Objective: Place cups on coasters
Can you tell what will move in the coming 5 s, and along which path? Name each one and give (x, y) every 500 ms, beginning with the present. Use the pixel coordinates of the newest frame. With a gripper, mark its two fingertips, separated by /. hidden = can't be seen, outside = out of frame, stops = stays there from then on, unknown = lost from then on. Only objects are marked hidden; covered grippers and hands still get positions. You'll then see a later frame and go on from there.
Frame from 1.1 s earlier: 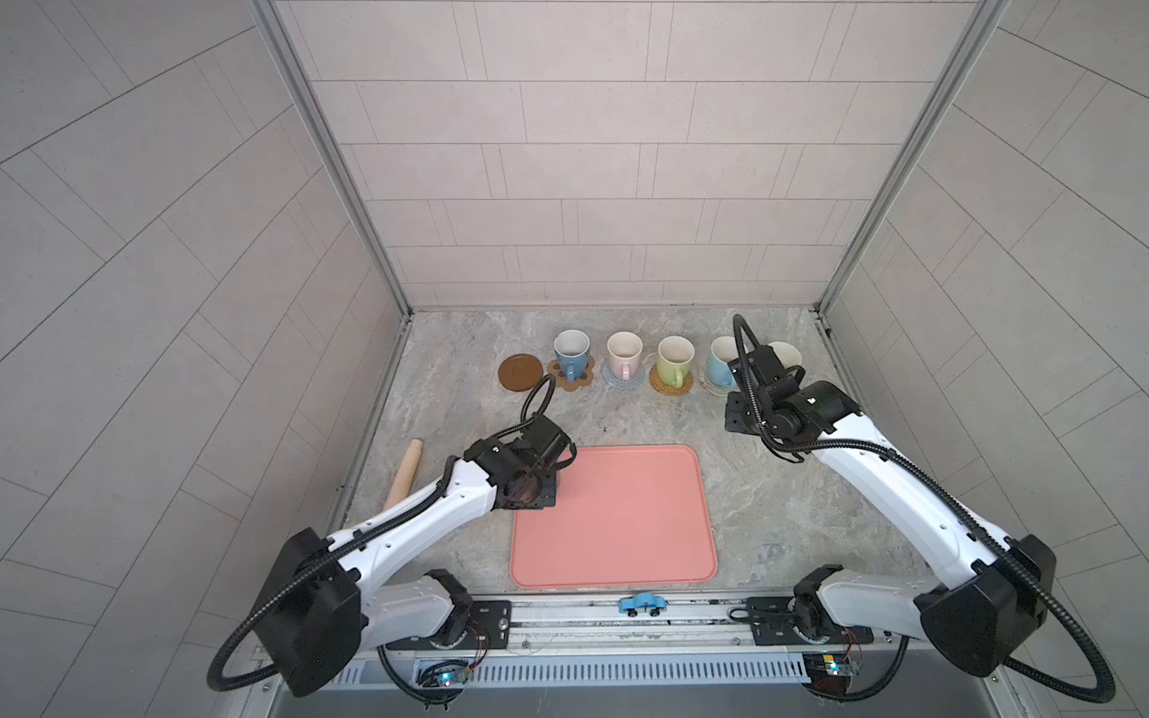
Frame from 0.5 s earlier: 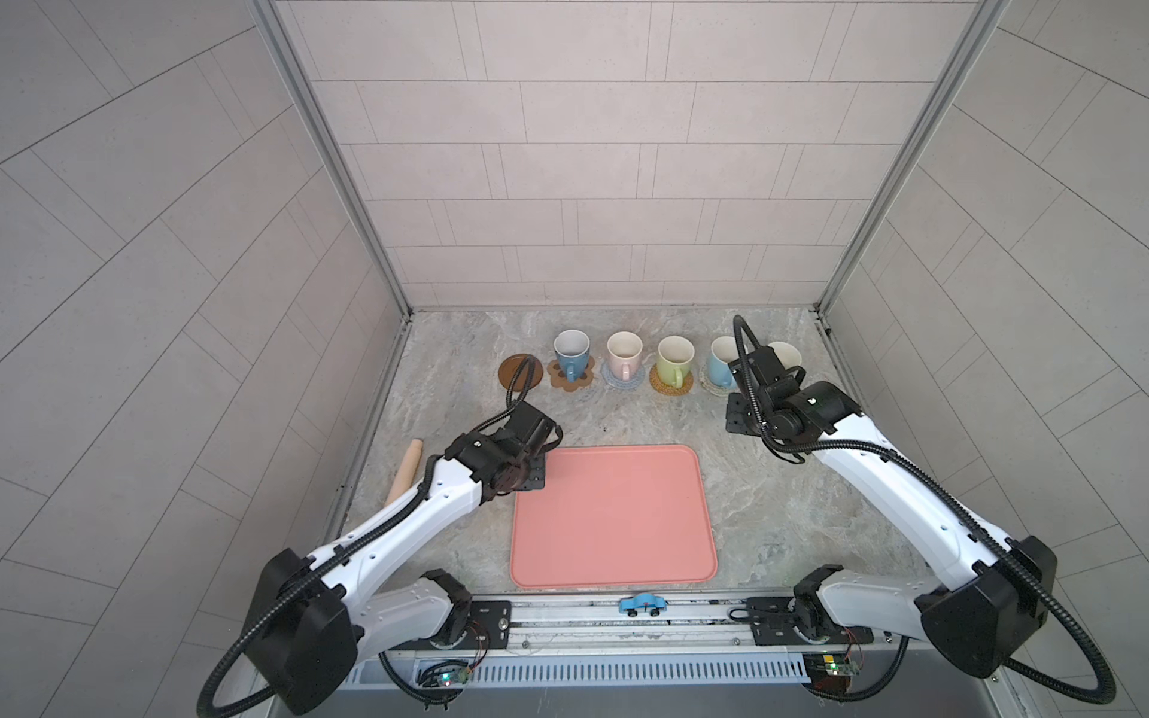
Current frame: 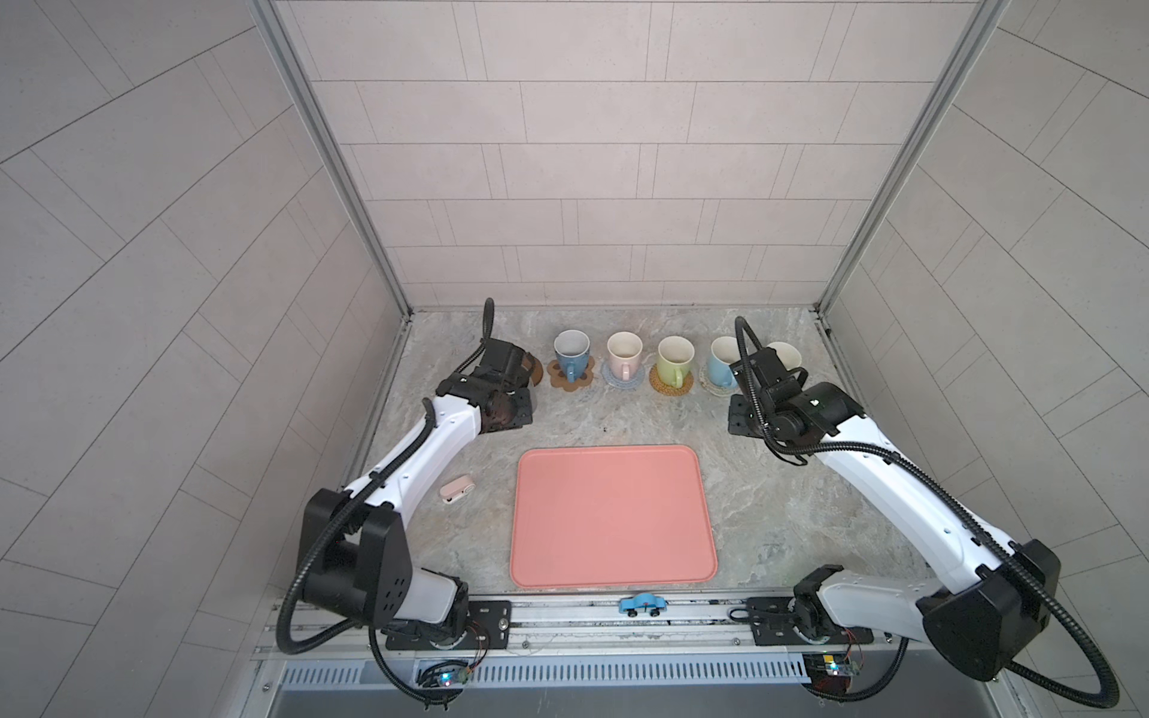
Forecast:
left gripper: (510, 393)/(521, 395) (511, 380)/(521, 381) (511, 367)/(522, 367) (512, 359)/(522, 359) (512, 363)/(522, 363) (509, 363)/(525, 363) (505, 360)/(527, 360) (495, 354)/(519, 355) (479, 356)/(502, 359) (469, 367)/(487, 369) (458, 378)/(472, 378)
right gripper: (740, 395)/(761, 393) (741, 396)/(763, 394) (742, 396)/(764, 394) (743, 397)/(765, 395) (743, 397)/(765, 395) (743, 399)/(765, 397) (744, 400)/(766, 398) (750, 398)/(771, 396) (763, 394)/(782, 392) (778, 391)/(793, 390) (792, 388)/(805, 387)

